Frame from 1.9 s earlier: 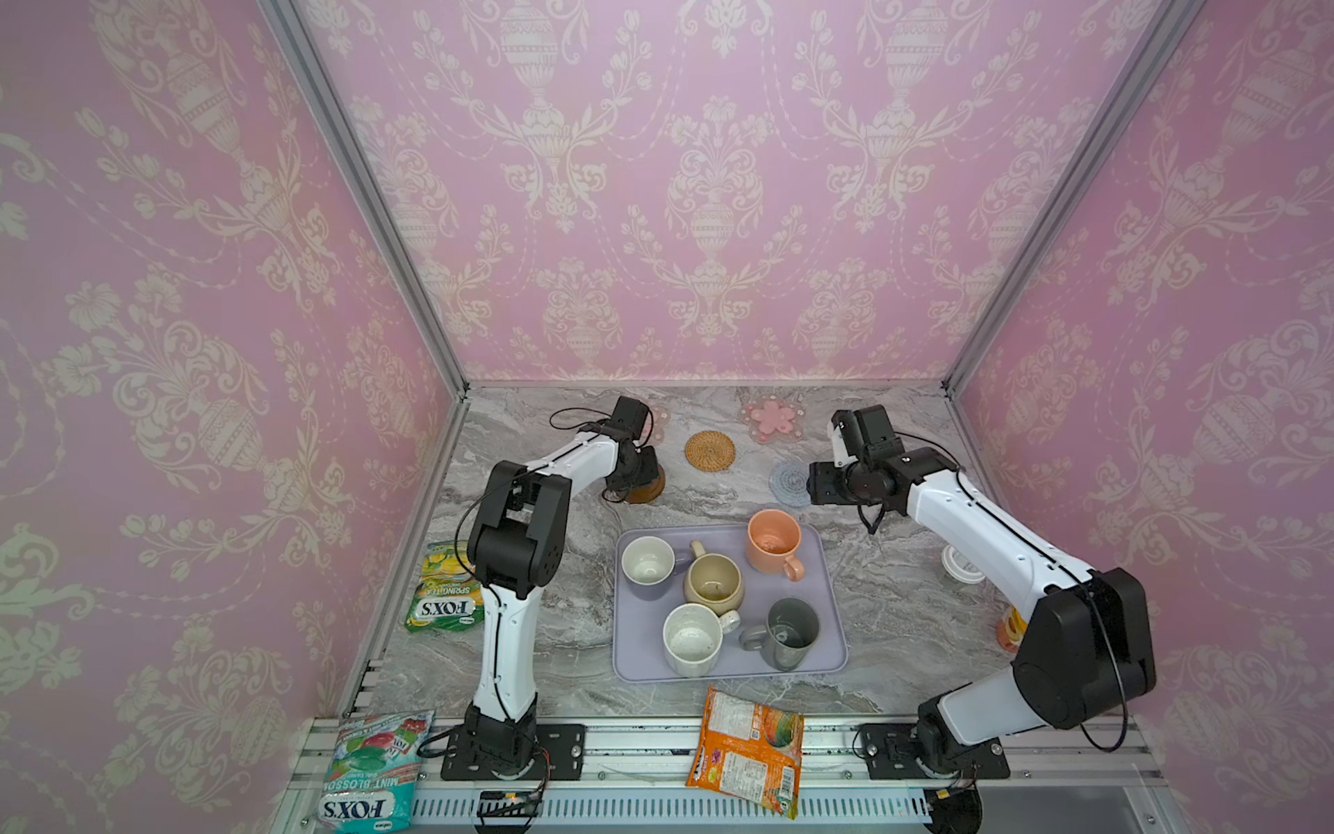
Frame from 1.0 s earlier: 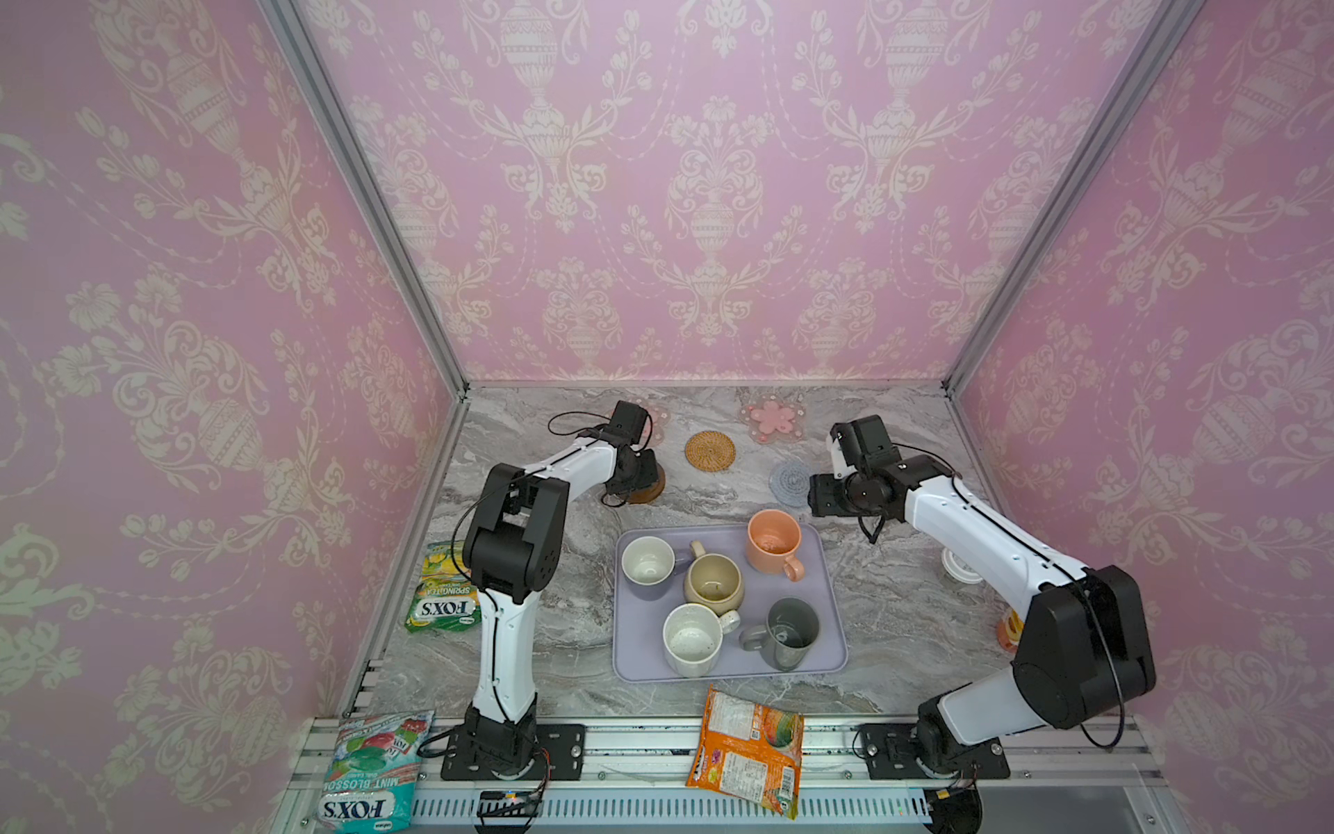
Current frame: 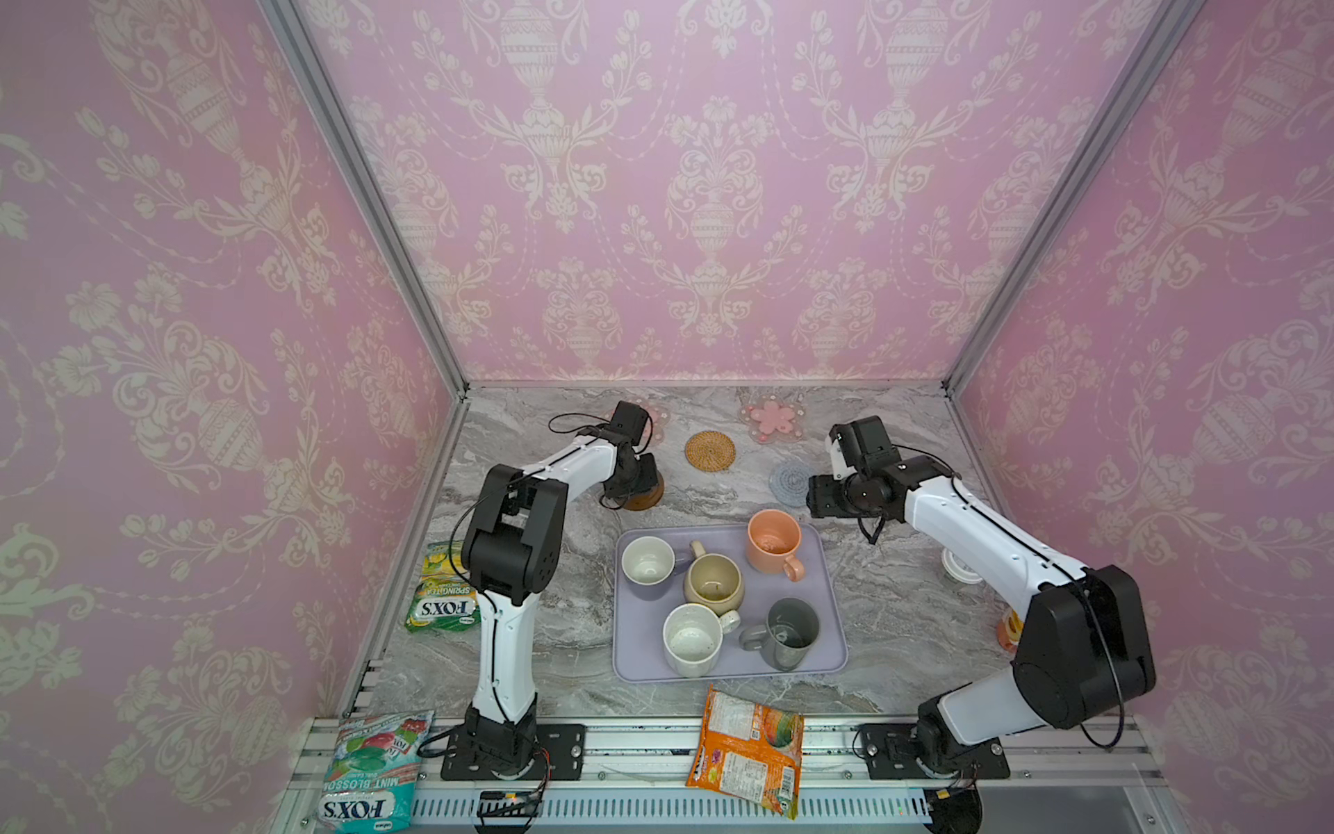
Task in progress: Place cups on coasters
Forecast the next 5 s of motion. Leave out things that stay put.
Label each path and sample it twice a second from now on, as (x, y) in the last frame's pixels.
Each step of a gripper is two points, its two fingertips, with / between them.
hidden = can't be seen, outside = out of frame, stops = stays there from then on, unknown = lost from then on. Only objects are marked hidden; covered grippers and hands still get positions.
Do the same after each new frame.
orange mug: (773, 542) (773, 542) (773, 542) (773, 542) (773, 542) (773, 542) (775, 539) (778, 537) (783, 530) (786, 500) (783, 457)
robot's left gripper: (639, 490)/(648, 488) (633, 470)/(646, 467) (612, 489)/(627, 486) stops
robot's right gripper: (808, 501)/(842, 501) (807, 496)/(841, 496) (811, 512)/(845, 511) (801, 546)/(833, 542) (792, 578)/(821, 571) (780, 581)/(806, 575) (783, 574)/(797, 570) (786, 571)/(795, 568) (794, 568)/(803, 565) (804, 536)/(813, 534) (796, 484)/(805, 482)

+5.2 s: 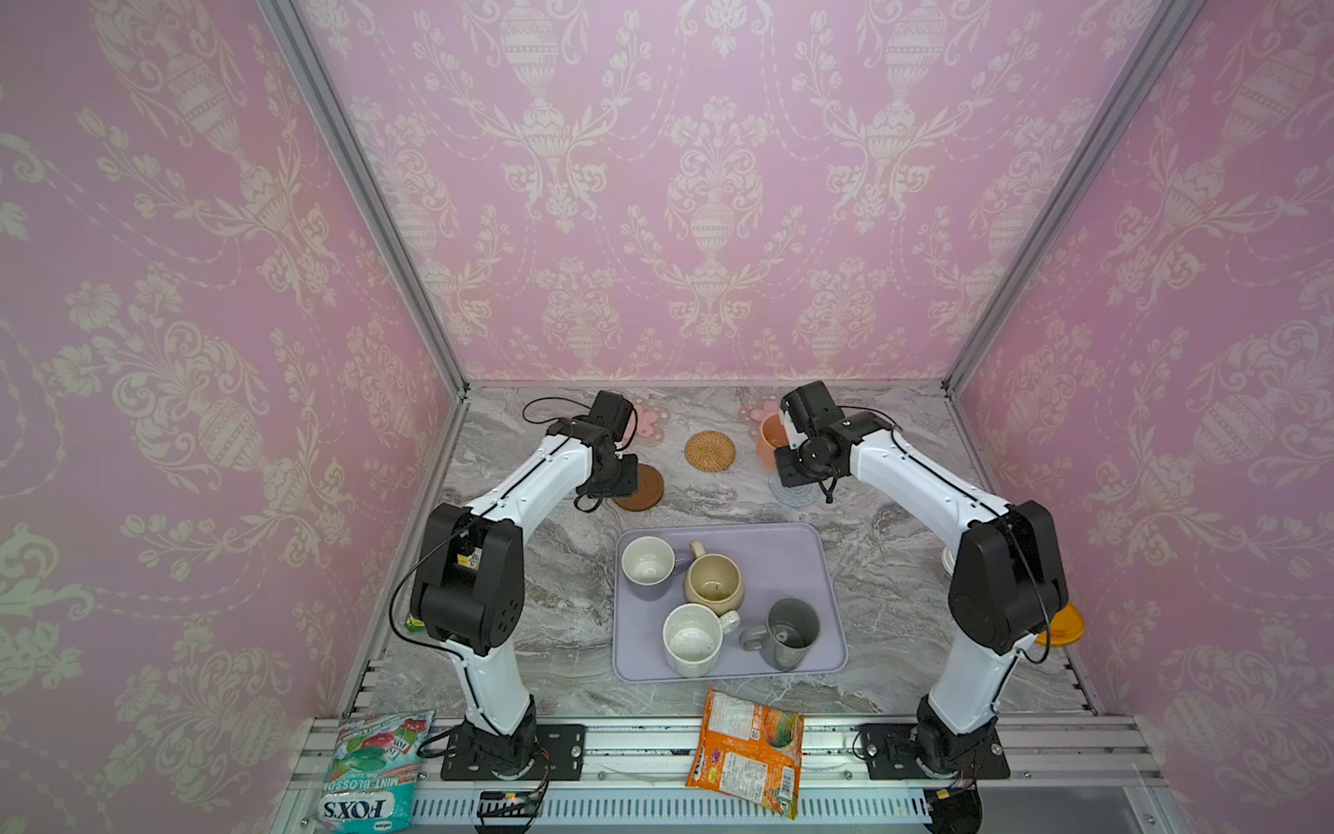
orange mug: (782, 440) (779, 416) (788, 396) (783, 401) stops
robot's left gripper: (610, 489)/(627, 488) (602, 478)/(618, 477) (606, 468)/(621, 467) (610, 464)/(625, 463) (613, 469)/(628, 467) (615, 465)/(630, 463) (617, 466)/(632, 464) (615, 472)/(630, 470) (615, 469)/(630, 467) (612, 469)/(628, 467) (639, 490)/(657, 494)
robot's right gripper: (789, 470)/(797, 468) (784, 438)/(792, 436) (790, 420)/(798, 418) (785, 423)/(793, 421) (784, 421)/(791, 420) (785, 424)/(793, 423) (781, 421)/(796, 419) (785, 426)/(793, 424) (780, 425)/(802, 422) (783, 427)/(810, 424) (802, 467)/(831, 463)

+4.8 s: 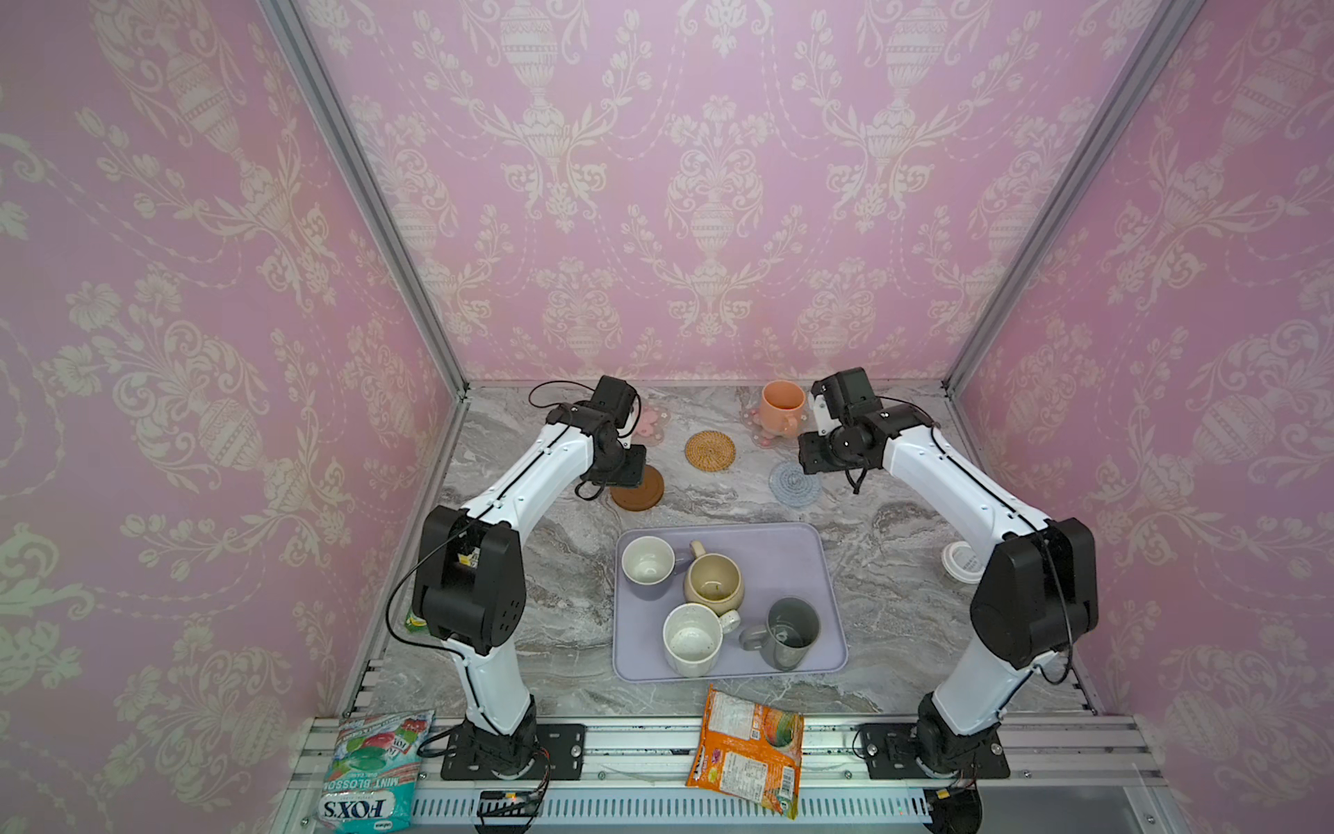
lavender mug with white inside: (648, 567) (648, 567) (648, 567) (646, 569) (642, 565) (638, 559) (639, 567) (638, 576) (638, 585) (640, 590) (648, 598)
robot's left gripper: (620, 479)/(638, 480) (675, 518)/(691, 530) (674, 540)/(690, 555) (674, 548)/(689, 563) (664, 539)/(680, 552) (640, 528)/(660, 532) (621, 533)/(643, 534) (598, 552)/(622, 552) (581, 580)/(606, 579) (583, 604)/(610, 602) (595, 632)/(624, 633)
robot's right gripper: (801, 459)/(829, 456) (807, 472)/(837, 467) (811, 480)/(842, 474) (810, 480)/(842, 474) (810, 480)/(842, 474) (811, 483)/(844, 477) (811, 485)/(844, 479) (807, 486)/(840, 481) (799, 489)/(832, 482) stops

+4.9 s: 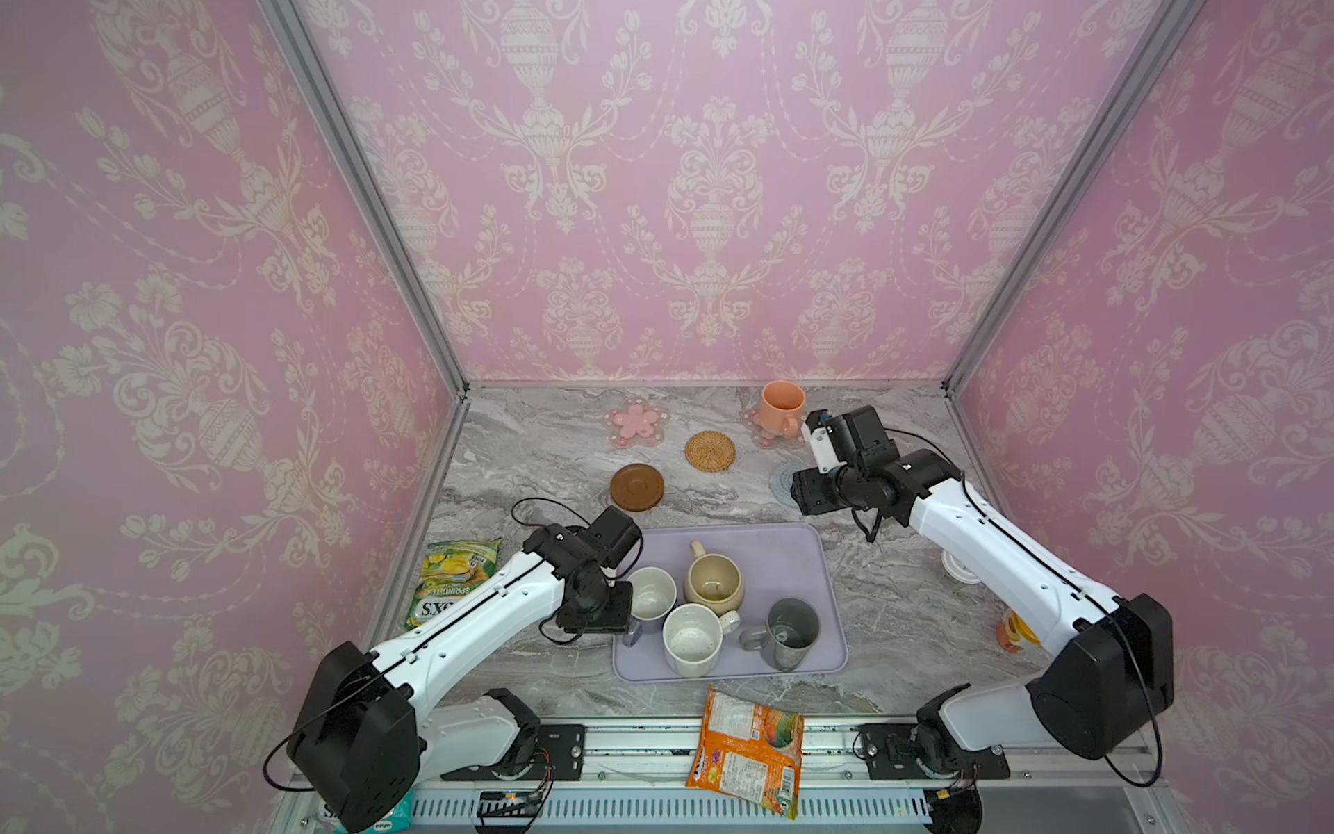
robot's left gripper: (596, 627)/(625, 627) (603, 644)/(632, 647) (624, 634)/(649, 638) (634, 625)/(647, 628) (636, 617)/(643, 618) (632, 558)/(639, 559) (624, 499)/(631, 500) (630, 441)/(636, 442) (631, 425)/(637, 426) stops
robot's right gripper: (793, 492)/(825, 485) (791, 497)/(823, 489) (792, 497)/(825, 489) (792, 497)/(825, 489) (791, 499)/(824, 491) (789, 502)/(820, 493) (791, 491)/(823, 481) (792, 481)/(824, 472) (783, 472)/(814, 463) stops

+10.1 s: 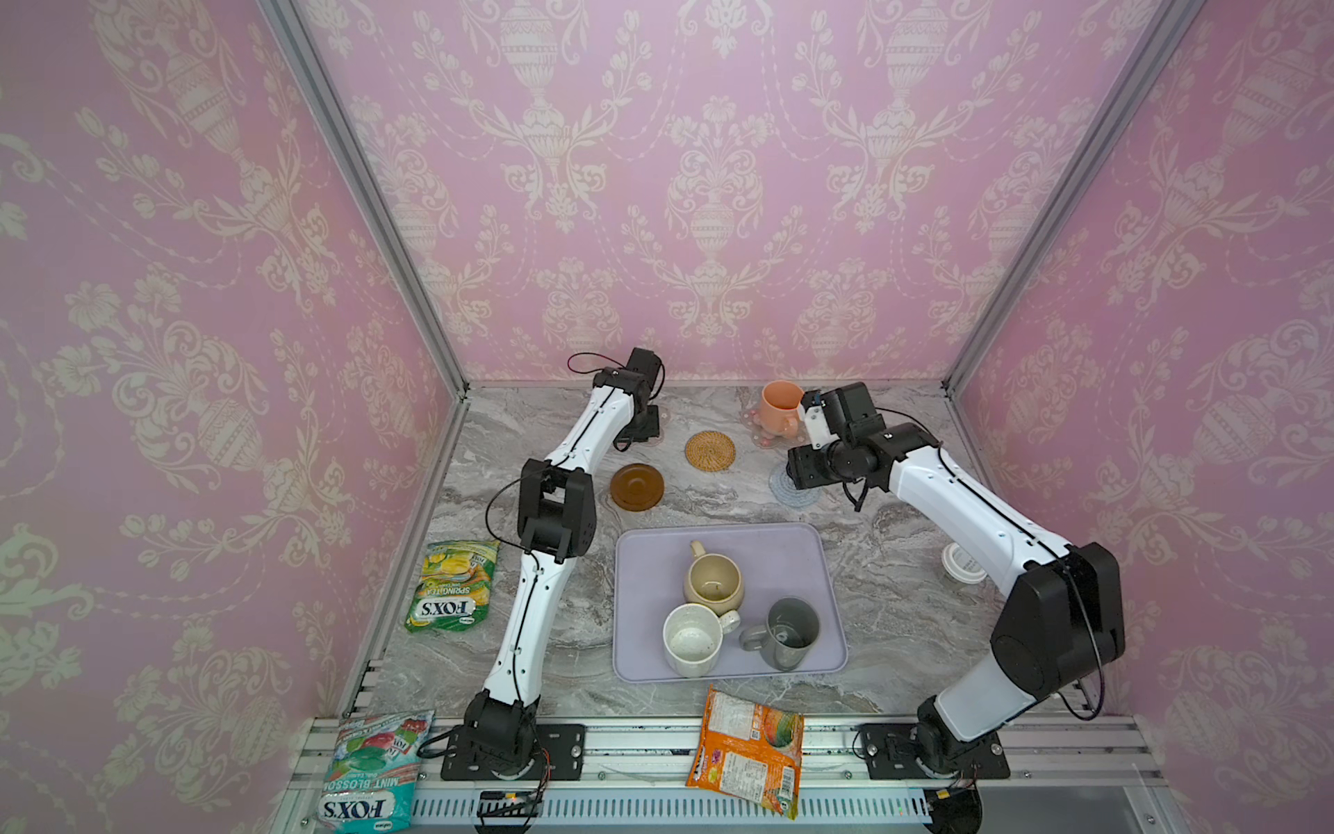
robot's left gripper: (631, 437)/(637, 436) (627, 438)/(639, 437) (618, 443)/(632, 443) (594, 468)/(611, 468) (624, 492)/(640, 495) (679, 521)/(694, 527) (683, 528)/(698, 535) (664, 550)/(679, 557) (651, 573)/(666, 579) (647, 582)/(664, 589) (652, 595)/(670, 604)
robot's right gripper: (788, 470)/(820, 463) (789, 472)/(820, 466) (790, 475)/(822, 468) (796, 480)/(829, 475) (786, 500)/(817, 491) (787, 506)/(819, 496) (786, 507)/(818, 496) stops

